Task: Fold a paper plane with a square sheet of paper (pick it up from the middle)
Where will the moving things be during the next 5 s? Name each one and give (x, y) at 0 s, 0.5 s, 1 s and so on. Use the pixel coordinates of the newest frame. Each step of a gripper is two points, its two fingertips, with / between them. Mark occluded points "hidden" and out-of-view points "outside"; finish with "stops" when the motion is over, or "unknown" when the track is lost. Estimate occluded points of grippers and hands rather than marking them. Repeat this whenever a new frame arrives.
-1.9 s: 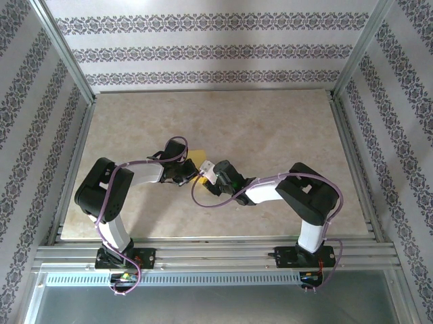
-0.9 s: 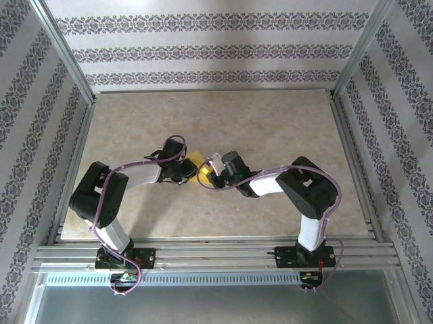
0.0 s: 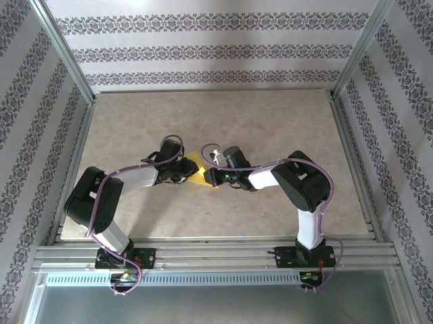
robot's right gripper: (203, 177)/(205, 176) (202, 179)/(203, 179) (201, 178)/(203, 179) (201, 178)/(203, 179) (201, 178)/(203, 179) (201, 178)/(203, 179) (201, 178)/(203, 179) (202, 178)/(203, 178) (202, 178)/(203, 179) (201, 178)/(204, 179) (208, 172)/(214, 173)

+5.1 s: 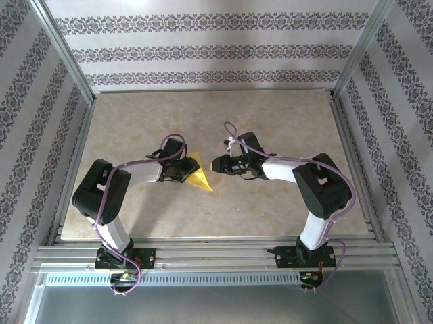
robot's left gripper: (190, 175)/(197, 170) (191, 174)/(198, 168) (191, 174)/(198, 168) (191, 175)/(198, 168) (191, 174)/(198, 168) (191, 174)/(199, 168) (191, 163)/(197, 158) (201, 168)/(203, 166) (200, 172)/(202, 170) stops
robot's right gripper: (210, 169)/(214, 169) (202, 177)/(204, 177) (202, 180)/(204, 180) (203, 180)/(205, 181) (204, 181)/(206, 181) (205, 181)/(206, 181) (205, 181)/(207, 181) (205, 181)/(207, 181) (205, 181)/(207, 182) (205, 181)/(207, 181) (205, 174)/(207, 174)

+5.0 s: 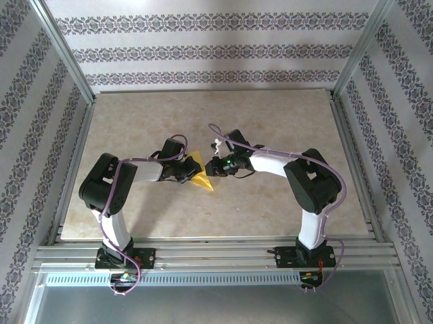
robot's left gripper: (199, 173)/(201, 172) (199, 173)/(201, 172) (199, 173)/(200, 172) (199, 173)/(200, 173) (200, 173)/(201, 172) (200, 173)/(201, 172) (200, 173)/(201, 172) (200, 173)/(201, 172) (194, 169)/(197, 167) (185, 159)/(189, 157) (176, 146)/(180, 144)
robot's right gripper: (205, 174)/(207, 174) (206, 184)/(207, 184) (207, 186)/(208, 186) (214, 194)/(215, 194) (207, 180)/(208, 180) (206, 182)/(207, 182) (202, 177)/(203, 177) (205, 185)/(205, 185) stops

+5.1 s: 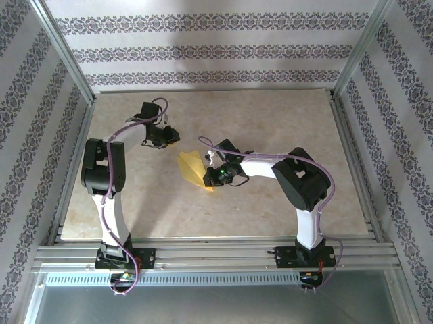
robot's left gripper: (174, 143)/(178, 141) (193, 171)/(195, 170) (202, 175)/(204, 173) (197, 172)/(199, 171) (186, 161)/(188, 160) (184, 161)/(186, 160) (184, 161)/(186, 160) (184, 161)/(186, 160) (184, 160)/(186, 158) (179, 160)/(187, 154) (184, 171)/(190, 164)
robot's right gripper: (206, 185)/(206, 185) (206, 185)/(206, 185) (206, 185)/(206, 185) (206, 185)/(206, 185) (206, 185)/(206, 185) (202, 179)/(203, 179) (195, 173)/(195, 173) (200, 180)/(200, 180) (210, 187)/(212, 187) (205, 168)/(211, 168) (201, 164)/(205, 164)

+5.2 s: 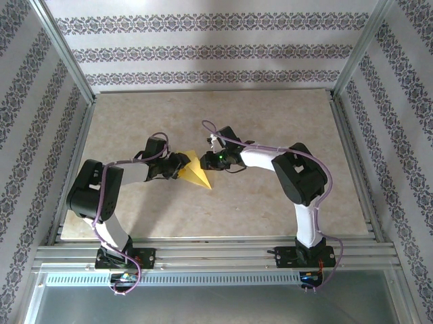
yellow folded paper: (193, 169) (193, 169) (191, 168) (182, 167) (161, 161) (170, 157) (182, 160) (188, 167) (191, 168) (194, 167) (196, 167)
robot's left gripper: (185, 170)/(190, 163) (189, 167)/(193, 161) (192, 163)/(194, 161) (187, 158)/(187, 157) (166, 152)/(167, 152) (182, 157)/(183, 157) (189, 165)/(191, 167) (208, 163)/(219, 166) (173, 169)/(185, 166) (175, 176)/(182, 175) (177, 179)/(181, 178)
robot's right gripper: (202, 166)/(206, 167) (203, 169)/(206, 169) (204, 170)/(206, 170) (215, 155)/(226, 155) (241, 146)/(257, 146) (260, 149)/(275, 153) (268, 154)/(283, 160) (263, 157)/(278, 163) (234, 155)/(248, 159) (224, 155)/(238, 158) (224, 155)/(238, 159)

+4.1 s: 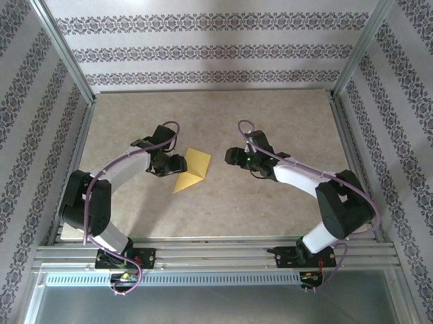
yellow folded paper: (192, 168) (194, 167) (197, 167) (199, 166) stops
robot's left gripper: (173, 172)/(184, 170) (175, 176)/(182, 176) (178, 178)/(181, 177) (191, 176)/(192, 176) (188, 176)/(190, 176) (191, 167)/(194, 167) (199, 176)/(200, 176) (197, 176)/(197, 176) (198, 170)/(199, 169) (195, 172)/(195, 172) (193, 174)/(193, 173)
robot's right gripper: (229, 156)/(242, 160) (224, 155)/(238, 158) (224, 155)/(238, 159) (225, 156)/(236, 160) (212, 169)/(220, 173) (211, 167)/(218, 171) (214, 166)/(221, 170) (212, 168)/(219, 172) (211, 168)/(218, 172) stops

